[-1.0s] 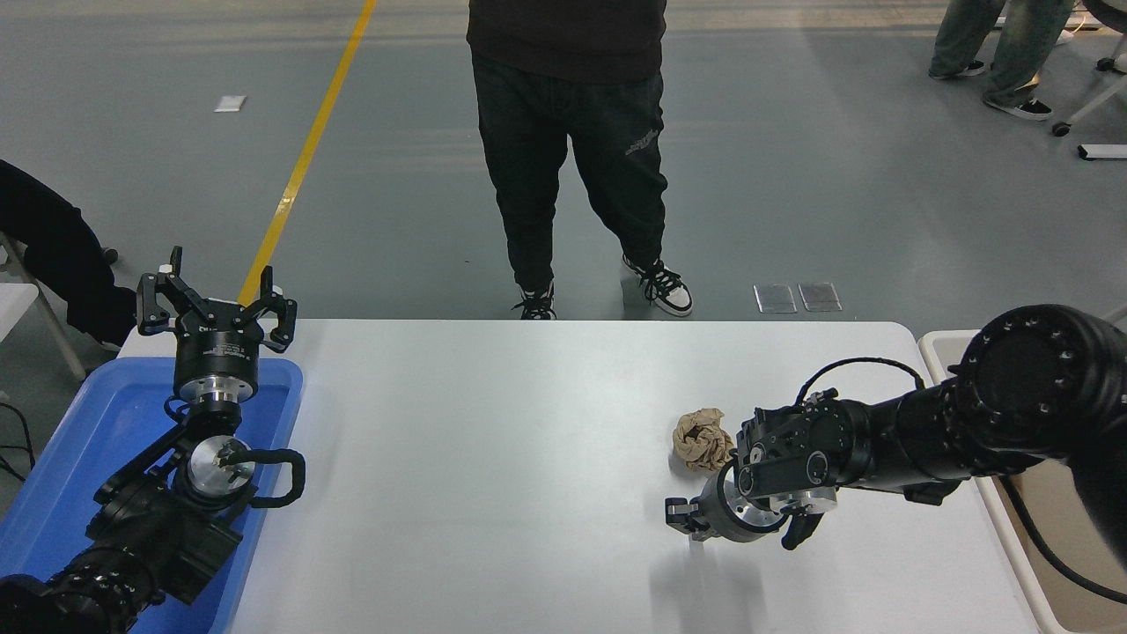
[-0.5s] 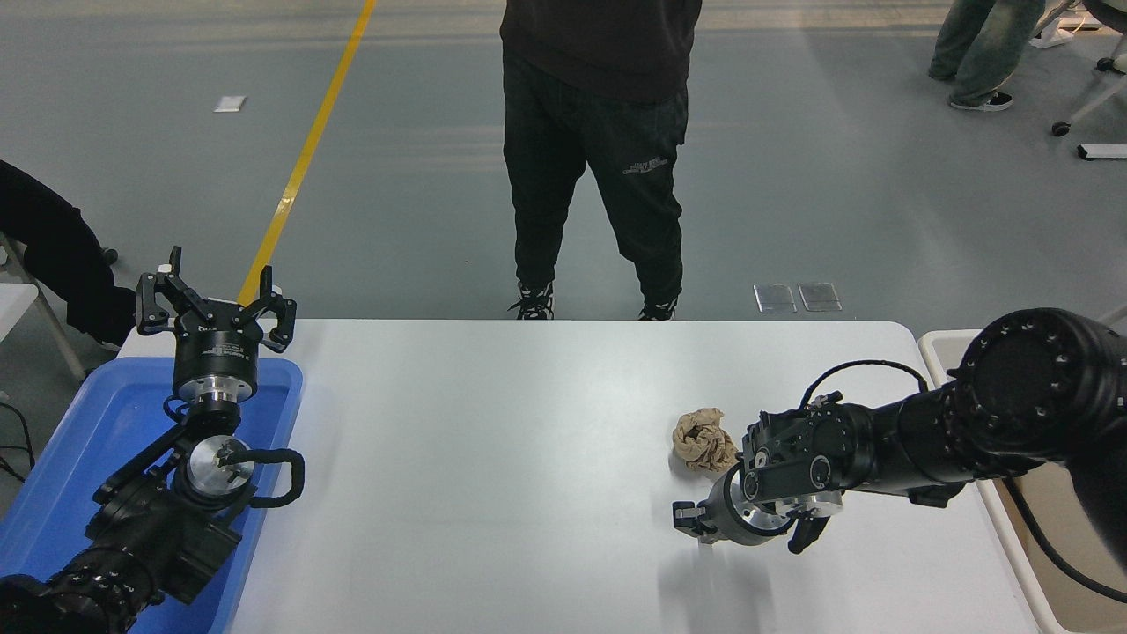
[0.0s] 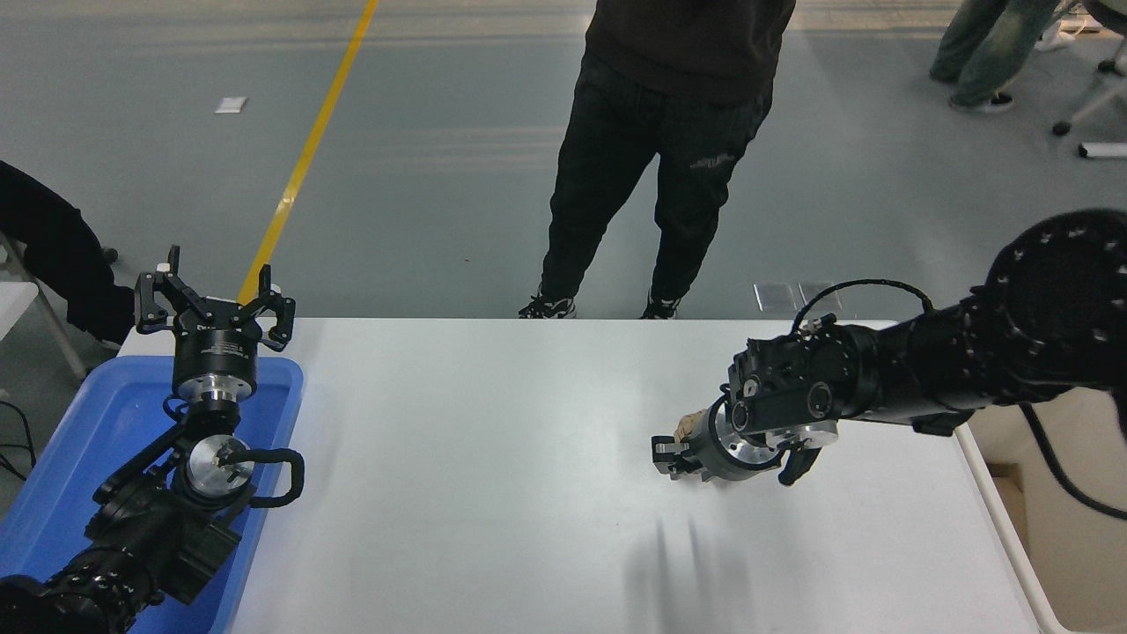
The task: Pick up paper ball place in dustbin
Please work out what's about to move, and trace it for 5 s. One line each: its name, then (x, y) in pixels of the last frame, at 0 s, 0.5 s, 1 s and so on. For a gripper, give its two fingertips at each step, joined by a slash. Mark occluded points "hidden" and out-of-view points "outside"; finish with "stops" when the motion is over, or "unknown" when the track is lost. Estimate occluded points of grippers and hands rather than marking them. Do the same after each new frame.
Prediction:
crumpled brown paper ball: (706, 440) (706, 440) (706, 440) (706, 440) (706, 440) (706, 440) (706, 440) (707, 441) (709, 441) (717, 410) (777, 315)
robot's right gripper: (660, 472)/(732, 476) (667, 334)/(751, 337) (723, 311)/(816, 300) (751, 306)/(842, 289) (716, 351)/(793, 339) (681, 411)/(750, 412) (676, 429)/(741, 437) (679, 433)/(742, 444) (713, 442)/(714, 442) (714, 408)/(714, 408) (789, 289)/(789, 289)

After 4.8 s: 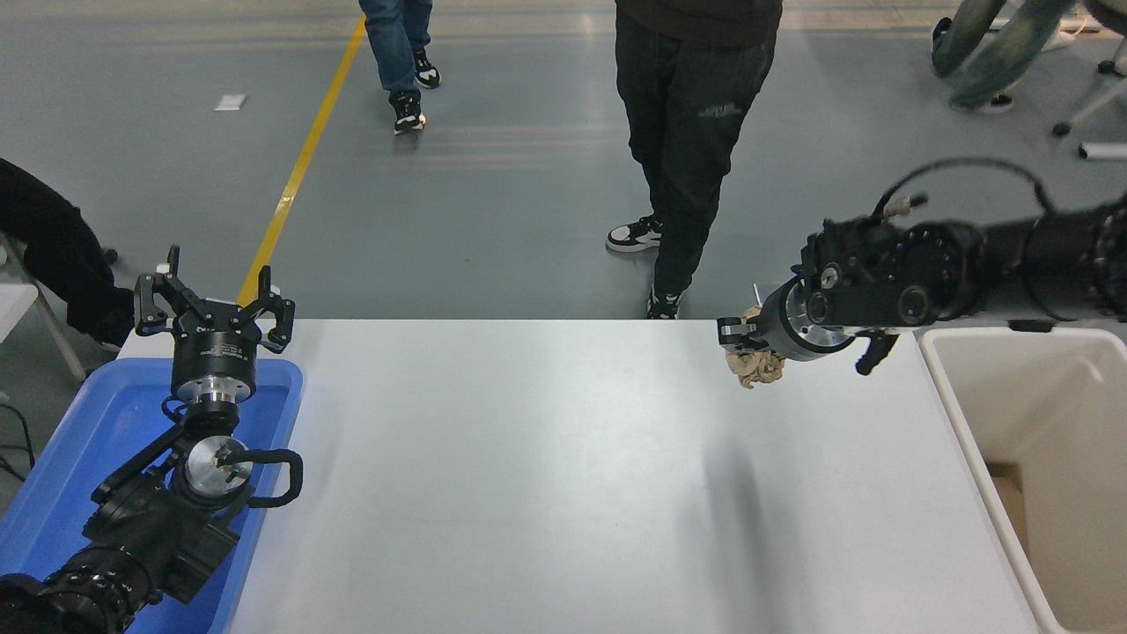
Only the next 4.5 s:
crumpled brown paper ball: (754, 354) (809, 260) (962, 228) hidden hidden (1109, 493) (1085, 503) hidden hidden hidden
robot's right gripper: (761, 343)/(761, 343) (811, 243)/(811, 243) (940, 214)/(940, 214) outside outside outside (1060, 481)/outside (1046, 456)/outside (963, 379)/(1050, 398) (797, 377)/(886, 377)

